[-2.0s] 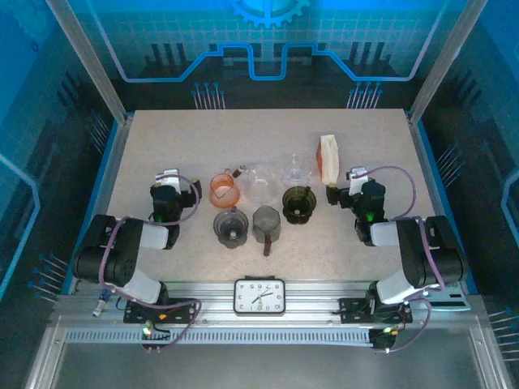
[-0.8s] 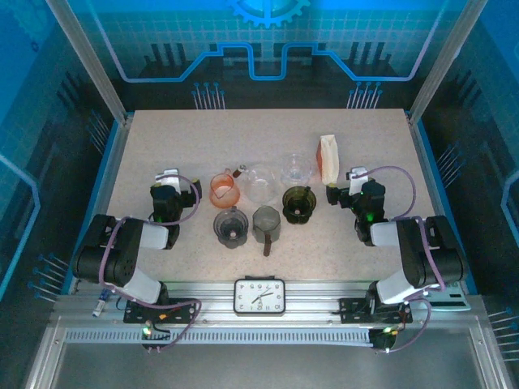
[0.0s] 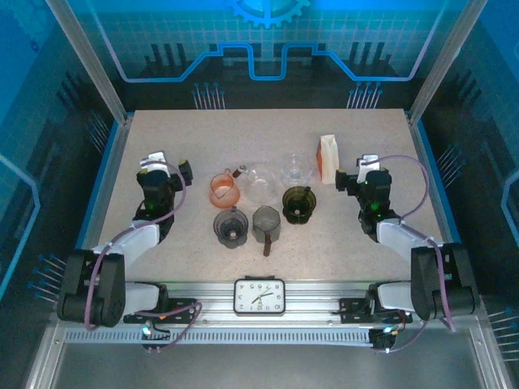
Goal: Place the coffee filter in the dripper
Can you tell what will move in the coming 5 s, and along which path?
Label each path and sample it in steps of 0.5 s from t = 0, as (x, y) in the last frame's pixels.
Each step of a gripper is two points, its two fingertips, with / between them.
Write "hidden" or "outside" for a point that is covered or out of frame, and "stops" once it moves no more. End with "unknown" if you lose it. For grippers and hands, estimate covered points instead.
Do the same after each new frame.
smoky gray dripper: (231, 227) (231, 227) (231, 227) (231, 227) (231, 227) (231, 227) (231, 227) (232, 227) (235, 217) (244, 214) (257, 218)
gray pitcher with wooden handle: (266, 227) (266, 227) (266, 227) (266, 227) (266, 227) (266, 234) stops
robot's left gripper: (151, 170)/(180, 163) (147, 174)/(162, 151) (197, 194)/(211, 184) (198, 214)/(219, 201) (197, 216)/(217, 203) (197, 216)/(217, 204) (209, 228)/(224, 222) (216, 232)/(221, 231) (216, 229)/(217, 228) (241, 212)/(242, 212) (247, 221)/(248, 221)
robot's right gripper: (343, 170)/(373, 169) (353, 169)/(379, 182) (308, 195)/(335, 196) (258, 212)/(280, 200) (250, 211)/(270, 200) (253, 227)/(272, 216) (258, 217)/(280, 206) (281, 218)/(305, 211) (300, 214)/(325, 210) (311, 215)/(337, 213) (313, 217)/(340, 215)

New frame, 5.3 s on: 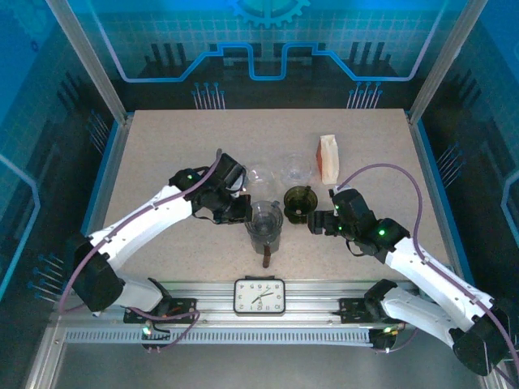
robot's left gripper: (249, 220)/(250, 220) (250, 222)/(251, 222) (245, 221)/(256, 220) (222, 195)/(249, 191) (204, 196)/(230, 191) (205, 205)/(231, 199) stops
robot's right gripper: (313, 217)/(340, 215) (313, 218)/(339, 216) (313, 219)/(339, 217) (313, 204)/(338, 203) (328, 162)/(344, 164) (319, 151)/(328, 152) (317, 156)/(325, 156) (318, 155)/(324, 155) (321, 157)/(322, 157) (323, 157)/(323, 157) (327, 167)/(328, 167)

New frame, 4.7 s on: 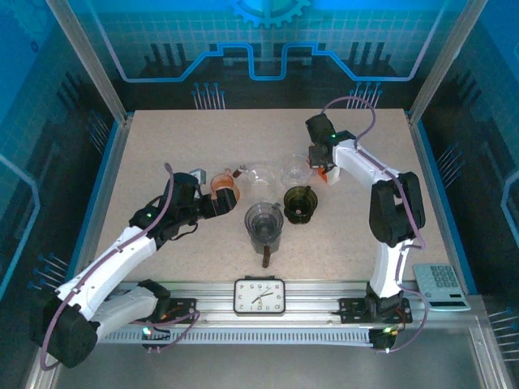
white paper coffee filter: (325, 162) (328, 166) (324, 173) (306, 195) (290, 210) (277, 213) (269, 214) (266, 217) stops
robot's left gripper: (208, 205)/(232, 198) (208, 205)/(232, 198) (210, 207)/(234, 199) (212, 210)/(236, 201) (213, 215)/(235, 205) (215, 215)/(237, 206) (214, 213)/(236, 205) (213, 216)/(235, 207) (217, 213)/(238, 205) (236, 211)/(251, 206) (244, 216)/(250, 214)
robot's right gripper: (325, 160)/(326, 160) (326, 160)/(327, 160) (329, 163)/(330, 163) (318, 187)/(319, 187) (298, 212)/(298, 211) (277, 215)/(278, 214) (267, 219)/(268, 218) (265, 228)/(266, 227) (262, 230)/(271, 222) (269, 222)/(284, 210) (279, 213)/(288, 207)

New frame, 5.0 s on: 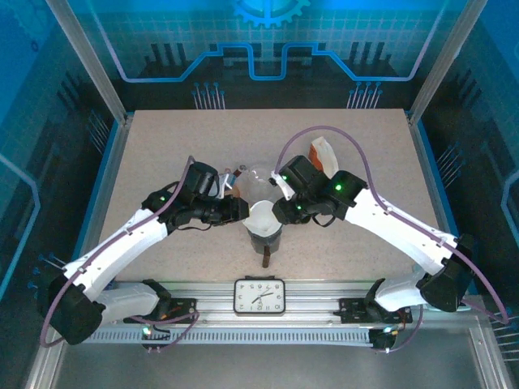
robot's right gripper: (279, 213)/(288, 207) (282, 215)/(284, 213) (281, 215)/(284, 214) (281, 215)/(284, 213) (273, 216)/(289, 206) (273, 216)/(289, 206) (281, 211)/(283, 210) (280, 213)/(284, 211) (269, 219)/(286, 209) (267, 226)/(283, 216) (266, 228)/(282, 218)

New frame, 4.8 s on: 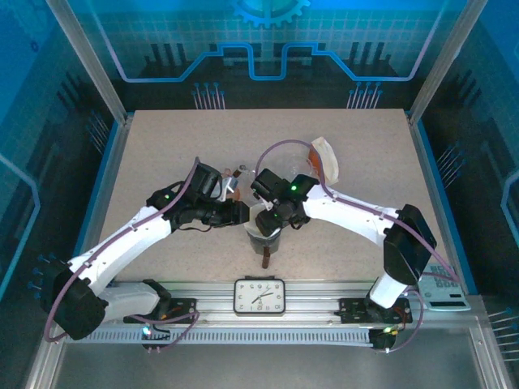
robot's left gripper: (241, 220)/(250, 218) (243, 219)/(252, 217) (242, 222)/(251, 220) (245, 228)/(250, 228) (244, 228)/(250, 227) (244, 228)/(250, 227) (244, 228)/(251, 227) (241, 225)/(252, 224) (212, 217)/(237, 211) (203, 213)/(223, 205) (206, 203)/(219, 194)
robot's right gripper: (266, 228)/(282, 218) (266, 228)/(282, 218) (266, 228)/(282, 218) (266, 228)/(282, 218) (266, 227)/(283, 217) (266, 220)/(284, 209) (273, 209)/(292, 199) (294, 211)/(314, 202) (295, 248)/(307, 243) (283, 249)/(292, 245) (280, 248)/(289, 244)

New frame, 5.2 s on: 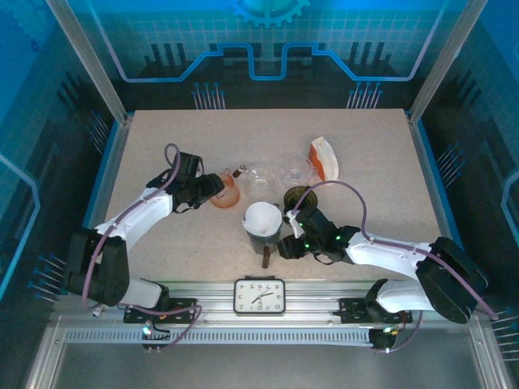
smoky gray dripper: (264, 223) (263, 223) (260, 220) (253, 215) (237, 201) (221, 186) (209, 176) stops
gray pitcher with wooden handle: (266, 238) (264, 238) (262, 237) (255, 232) (240, 219) (225, 205) (215, 196) stops
orange glass pitcher: (225, 190) (225, 190) (223, 189) (206, 191) (184, 190) (166, 178) (158, 166) (186, 151) (243, 176) (267, 225) (268, 237)
white paper coffee filter: (263, 219) (262, 219) (259, 216) (252, 211) (236, 197) (219, 182) (207, 172) (204, 169) hidden (204, 169) (204, 169)
robot's left gripper: (207, 196)/(220, 188) (207, 191)/(214, 187) (206, 193)/(207, 192) (187, 196)/(188, 195) (162, 200)/(162, 200) (147, 186)/(148, 186) (143, 181)/(144, 180) (154, 155)/(154, 154) (226, 175)/(227, 174) (253, 220)/(254, 220) (254, 229)/(255, 229)
robot's right gripper: (279, 248)/(288, 244) (277, 247)/(286, 243) (275, 246)/(284, 242) (270, 244)/(279, 239) (251, 231)/(260, 227) (230, 215)/(239, 212) (218, 207)/(227, 204) (234, 217)/(244, 213) (273, 212)/(286, 208) (307, 221)/(322, 218) (309, 224)/(325, 221)

